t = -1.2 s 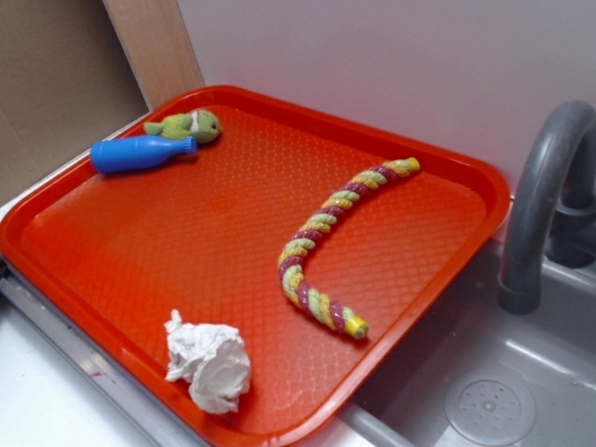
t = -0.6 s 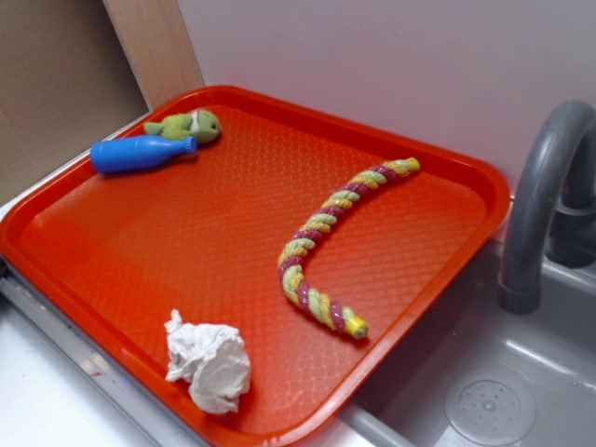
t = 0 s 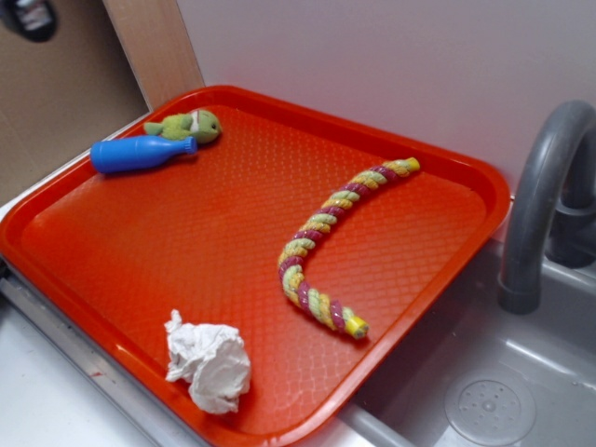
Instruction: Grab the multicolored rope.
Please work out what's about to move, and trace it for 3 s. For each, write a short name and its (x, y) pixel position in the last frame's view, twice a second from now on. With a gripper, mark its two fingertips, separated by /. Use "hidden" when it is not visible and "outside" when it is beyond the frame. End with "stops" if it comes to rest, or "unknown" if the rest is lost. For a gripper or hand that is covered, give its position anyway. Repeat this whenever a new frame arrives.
multicolored rope: (315, 229) (315, 229) (315, 229) (315, 229) (301, 227) (285, 225) (268, 223)
robot's right gripper: outside/(40, 2) (88, 39)/(149, 54) (175, 99)/(241, 120) (251, 134)/(312, 160) (273, 170)/(329, 194) (296, 186)/(337, 206) (253, 164)/(275, 177)

